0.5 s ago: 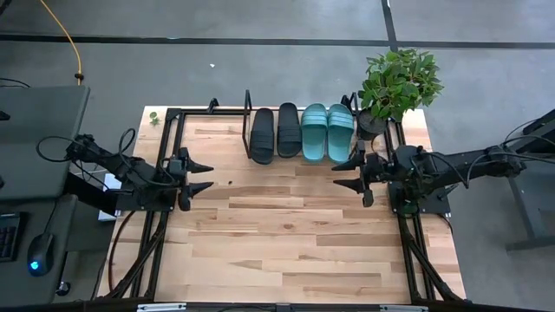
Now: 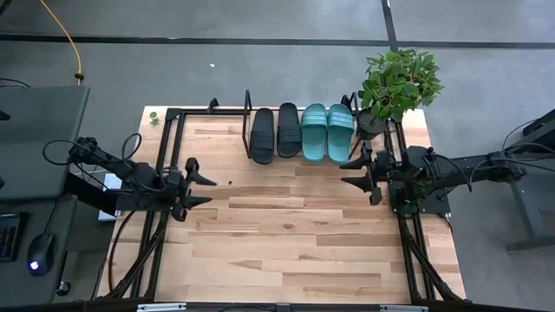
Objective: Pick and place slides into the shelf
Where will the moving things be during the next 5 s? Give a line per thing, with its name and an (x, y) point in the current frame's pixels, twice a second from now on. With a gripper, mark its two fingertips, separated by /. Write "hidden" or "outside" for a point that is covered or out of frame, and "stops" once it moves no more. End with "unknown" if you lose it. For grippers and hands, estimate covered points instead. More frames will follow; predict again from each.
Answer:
robot's left gripper: (216, 186)/(213, 199) (220, 183)/(219, 196) (223, 175)/(222, 188) stops
robot's right gripper: (340, 178)/(339, 168) (338, 181)/(336, 170) (338, 182)/(336, 171) (342, 181)/(340, 171) (348, 184)/(346, 174) (344, 191)/(342, 181) stops

